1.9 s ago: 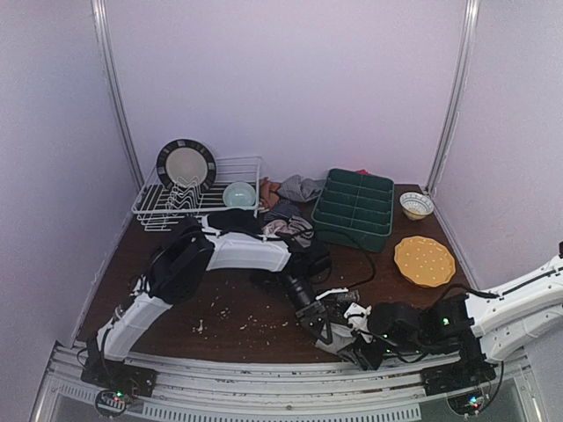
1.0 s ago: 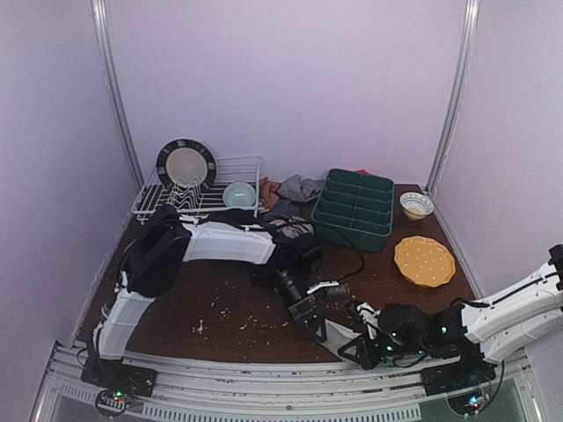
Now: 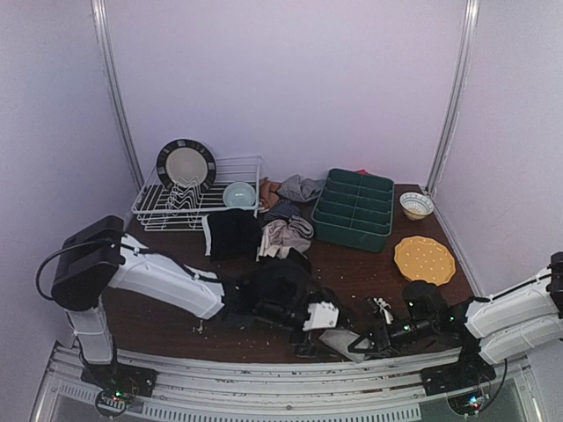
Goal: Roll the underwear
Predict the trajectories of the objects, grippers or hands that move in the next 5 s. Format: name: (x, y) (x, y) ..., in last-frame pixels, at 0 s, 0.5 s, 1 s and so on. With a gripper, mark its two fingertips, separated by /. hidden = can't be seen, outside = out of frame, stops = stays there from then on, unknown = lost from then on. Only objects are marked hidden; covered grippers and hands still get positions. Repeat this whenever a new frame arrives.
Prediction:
light gray underwear: (345, 344) (348, 346) (351, 349) (354, 352) (353, 354) (345, 354) (323, 352) (309, 348) (312, 343) (285, 302) (255, 280)
left gripper: (327, 353)/(347, 326) (336, 353)/(351, 337) (345, 353)/(356, 344) (351, 351)/(359, 345) (347, 350)/(356, 344) (336, 350)/(345, 344) (310, 351)/(316, 346) (296, 350)/(299, 346) (300, 343)/(304, 340) (273, 308)/(278, 304) (245, 290)/(249, 285)
right gripper: (347, 350)/(351, 345) (352, 350)/(354, 345) (357, 350)/(359, 344) (367, 339)/(369, 331) (365, 347)/(369, 336) (355, 356)/(355, 344) (346, 351)/(345, 339) (333, 355)/(336, 345) (320, 353)/(332, 346) (364, 258)/(362, 243) (374, 222)/(381, 224)

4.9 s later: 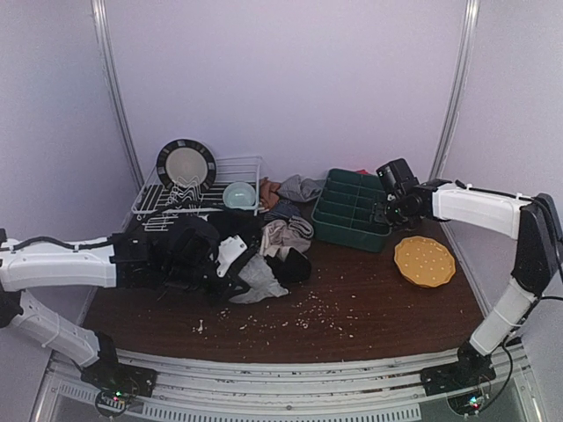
light gray underwear: (256, 280) (247, 273) (241, 266) (200, 219) (211, 237) (230, 233) (249, 227) (264, 229) (269, 243) (271, 257) (275, 255)
green divided organizer box: (354, 209) (354, 210) (353, 214) (350, 252) (341, 292) (316, 294) (290, 294) (273, 294) (273, 294) (274, 299) (278, 303)
black underwear with beige waistband: (285, 265) (285, 265) (285, 265) (271, 286) (260, 304) (241, 308) (221, 311) (208, 314) stops
pale pink underwear: (287, 234) (287, 234) (285, 235) (265, 251) (258, 255) hidden hidden hidden (221, 248) stops
navy striped underwear: (282, 212) (282, 212) (282, 212) (288, 225) (294, 239) hidden hidden hidden hidden hidden hidden
black underwear with white waistband: (232, 234) (232, 234) (232, 234) (226, 236) (224, 235) (209, 236) (194, 237) (185, 237) stops
left gripper: (246, 290)/(250, 286) (238, 284)/(242, 280) (231, 278)/(235, 274) (189, 234)/(193, 230) (201, 251)/(205, 246) (220, 247)/(223, 243) (238, 242)/(242, 238) (253, 243)/(258, 239) (262, 254)/(267, 250) (261, 265)/(267, 262) (263, 266)/(276, 261)
right gripper: (373, 221)/(381, 223) (379, 229)/(386, 231) (389, 224)/(394, 226) (397, 225)/(400, 229) (400, 281)/(405, 285) (373, 285)/(378, 289) (346, 288)/(351, 292) (328, 289)/(333, 294) stops

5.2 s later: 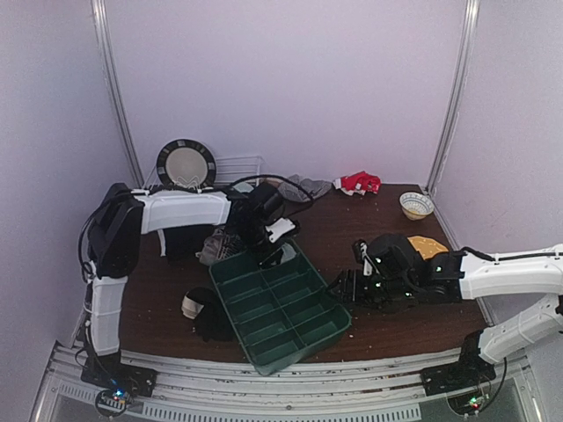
light gray underwear: (277, 255) (273, 251) (271, 250) (276, 249) (334, 210) (328, 205) (328, 205) (328, 205) (328, 205) (328, 205) (330, 184)
green divided organizer box: (279, 305) (276, 301) (275, 299) (286, 295) (337, 250) (333, 244) (333, 244) (333, 244) (333, 244) (333, 244) (337, 219)
black underwear with beige waistband: (208, 314) (208, 314) (208, 314) (208, 314) (208, 314) (208, 314) (209, 314) (214, 316) (239, 322) (276, 332) (281, 333)
left gripper: (263, 266)/(280, 260) (262, 264)/(280, 257) (238, 257)/(255, 246) (211, 269)/(222, 257) (206, 275)/(217, 261) (189, 276)/(195, 260) (201, 315)/(204, 304) (221, 334)/(224, 323) (229, 335)/(234, 324) (236, 340)/(244, 326) (222, 340)/(232, 324)
right gripper: (327, 288)/(333, 295) (331, 291)/(337, 297) (329, 298)/(336, 303) (347, 293)/(352, 297) (383, 253)/(388, 257) (379, 219)/(385, 233) (384, 266)/(389, 281) (368, 277)/(376, 291) (346, 283)/(354, 298) (323, 287)/(329, 303) (330, 244)/(333, 260)

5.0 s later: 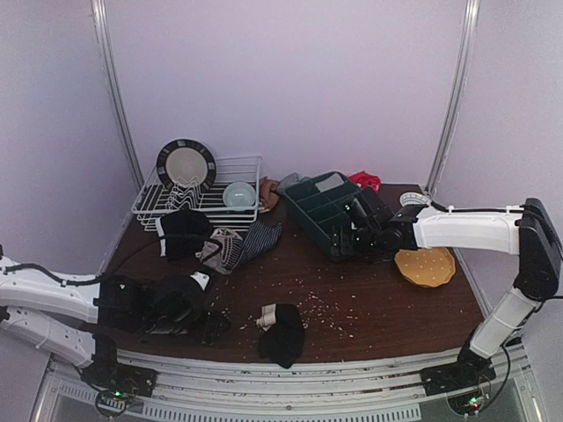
black underwear with beige waistband: (281, 333) (281, 333) (269, 344) (284, 337) stops
left gripper: (220, 339)/(230, 324) (224, 346)/(234, 331) (214, 339)/(224, 325) (210, 325)/(220, 308) (219, 329)/(229, 312) (213, 338)/(223, 322) (217, 343)/(227, 327) (232, 348)/(242, 332) (249, 347)/(258, 332) (255, 340)/(263, 327) (250, 330)/(255, 322)
right gripper: (332, 239)/(333, 255) (275, 315)/(286, 332) (272, 322)/(284, 338) (311, 326)/(323, 339) (268, 337)/(283, 352) (255, 347)/(268, 359) (258, 346)/(269, 357) (270, 341)/(279, 349) (276, 338)/(282, 344) stops

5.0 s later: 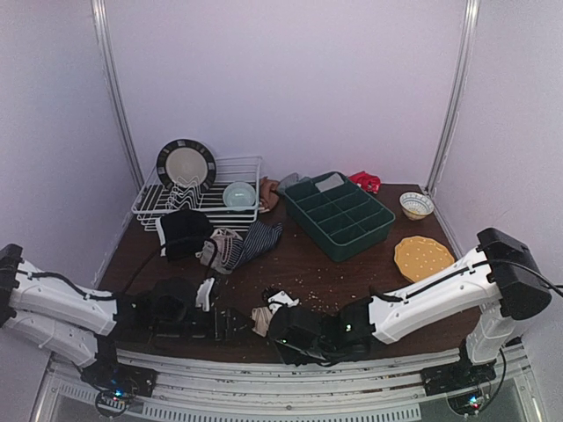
black underwear with beige waistband: (288, 335) (284, 330) (274, 313) (272, 298) (283, 305) (289, 307) (285, 297) (285, 297) (286, 297) (293, 300) (298, 305)
left gripper: (250, 330)/(255, 322) (254, 325)/(258, 318) (228, 299)/(231, 294) (202, 282)/(205, 278) (228, 281)/(232, 276) (247, 280)/(253, 274) (246, 285)/(256, 278) (236, 301)/(244, 298) (239, 306)/(246, 303) (241, 309)/(249, 306) (243, 315)/(253, 308)
right gripper: (276, 338)/(282, 344) (280, 328)/(285, 333) (303, 297)/(306, 302) (345, 277)/(347, 282) (349, 284)/(352, 289) (350, 282)/(353, 290) (331, 271)/(337, 284) (295, 295)/(306, 303) (305, 312)/(315, 316) (338, 315)/(348, 320) (363, 307)/(370, 317)

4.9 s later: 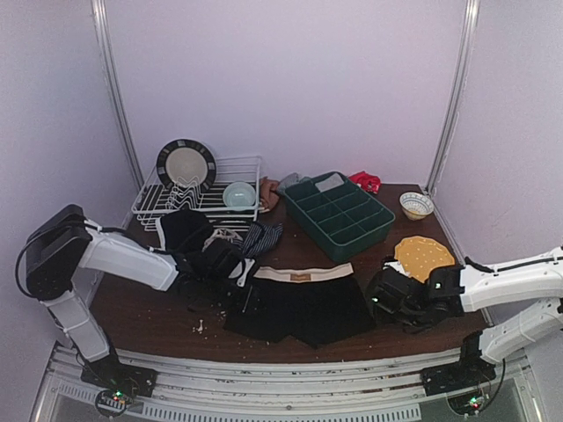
black underwear with beige waistband: (300, 305) (294, 306) (294, 306) (294, 307) (293, 309) (290, 312) (288, 314) (285, 317) (287, 317) (301, 315) (316, 314)
left gripper: (247, 315)/(259, 310) (229, 316)/(236, 302) (218, 335)/(223, 323) (224, 334)/(228, 324) (220, 332)/(225, 323) (224, 336)/(227, 329) (220, 338)/(223, 332) (212, 337)/(214, 332) (219, 339)/(222, 334) (257, 342)/(260, 337) (306, 337)/(309, 332)
right gripper: (367, 309)/(375, 318) (351, 299)/(357, 312) (306, 296)/(312, 309) (288, 288)/(294, 302) (250, 273)/(256, 285) (227, 279)/(233, 288) (220, 283)/(226, 290) (223, 289)/(228, 293) (235, 282)/(239, 286) (273, 271)/(277, 276) (311, 271)/(315, 274)

